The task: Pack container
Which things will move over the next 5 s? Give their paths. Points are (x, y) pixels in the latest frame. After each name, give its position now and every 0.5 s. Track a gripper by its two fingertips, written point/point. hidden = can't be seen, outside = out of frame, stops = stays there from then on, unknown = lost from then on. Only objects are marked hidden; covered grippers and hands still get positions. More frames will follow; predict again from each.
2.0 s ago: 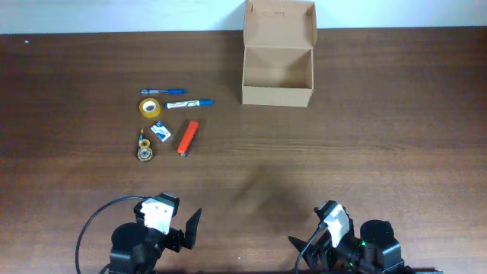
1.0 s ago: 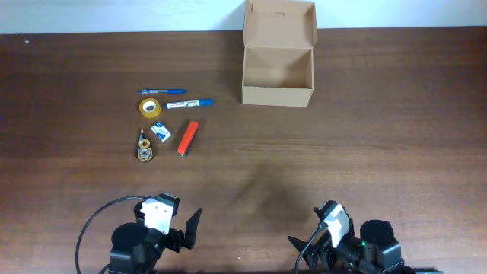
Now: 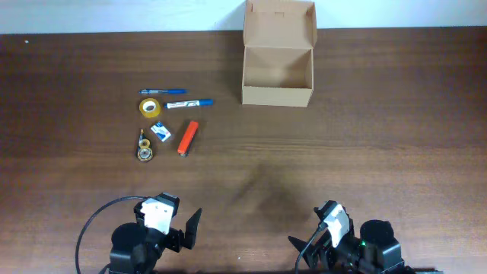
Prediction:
open cardboard box: (279, 55) (279, 55) (279, 55) (279, 55) (279, 55) (279, 55) (279, 55) (277, 57) (279, 68) (290, 93) (298, 132)
robot's right gripper: (290, 238)/(314, 211) (292, 231)/(318, 205) (291, 213)/(319, 187) (294, 192)/(325, 175) (286, 146)/(322, 133) (294, 76)/(331, 72) (298, 70)/(331, 70) (300, 77)/(317, 77) (311, 83)/(311, 83) (330, 106)/(330, 106) (345, 151)/(345, 151)

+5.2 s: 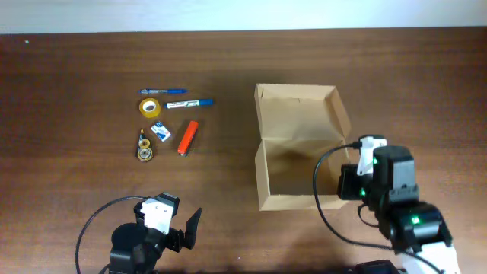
open cardboard box: (301, 148) (288, 148) (264, 152) (258, 152) stops
robot's right gripper: (344, 169)/(344, 169) (327, 168)/(327, 168) (303, 169)/(303, 169) (287, 171)/(311, 172) (294, 152)/(329, 153) (316, 114)/(349, 118) (314, 142)/(345, 141) (323, 216)/(361, 203) (325, 219)/(363, 204) (320, 233)/(355, 216) (317, 240)/(351, 221)

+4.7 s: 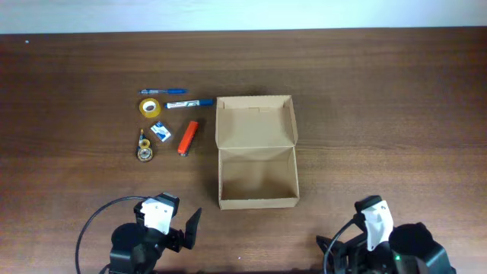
robot's left gripper: (165, 198)/(200, 211) (165, 198)/(200, 211) (165, 198)/(200, 211) (165, 198)/(200, 211) (172, 190)/(206, 208) (182, 189)/(213, 210) (163, 177)/(199, 187) (158, 140)/(194, 153) (164, 127)/(194, 144) (168, 121)/(196, 138) (174, 126)/(196, 139)

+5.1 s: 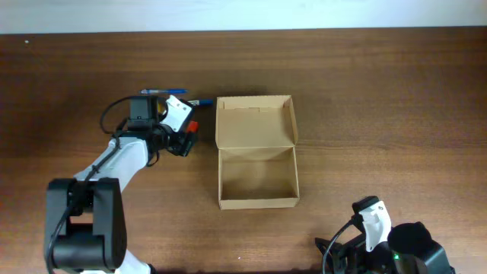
orange stapler: (188, 139) (189, 140) (189, 140) (188, 137) hidden hidden hidden hidden (246, 177) (249, 185) (248, 187)
robot's left gripper: (176, 127)/(197, 140) (182, 134)/(197, 143) (185, 136)/(194, 141) (187, 135)/(192, 138) (180, 101)/(186, 105) (214, 113)/(219, 118) (245, 148)/(246, 155) (252, 164)/(253, 171) (249, 173)/(250, 180) (250, 183)/(250, 189) (248, 185)/(249, 191)

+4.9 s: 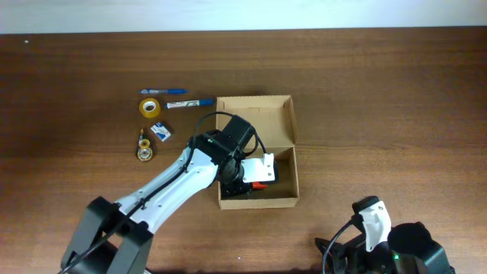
robot's left gripper: (248, 185)/(249, 191) (246, 184)/(247, 190) (245, 184)/(246, 190) (245, 184)/(246, 190) (244, 180)/(247, 194) (247, 174)/(250, 189) (229, 114)/(239, 129) (163, 90)/(179, 99) (167, 87)/(182, 98) (182, 93)/(194, 105) (188, 99)/(199, 110)

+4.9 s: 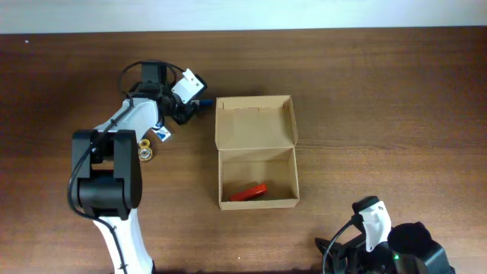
white marker with blue cap: (189, 104) (190, 106) (191, 110) (190, 111) (181, 94) (188, 93) (205, 104) (235, 140) (248, 158) (249, 163) (249, 177)
robot's left gripper: (188, 99)/(199, 110) (190, 101)/(201, 112) (195, 109)/(199, 113) (196, 113)/(198, 115) (185, 86)/(188, 88) (177, 88)/(180, 90) (204, 99)/(206, 101) (251, 148)/(252, 151) (255, 164)/(255, 166) (257, 161)/(257, 164) (257, 159)/(257, 166)

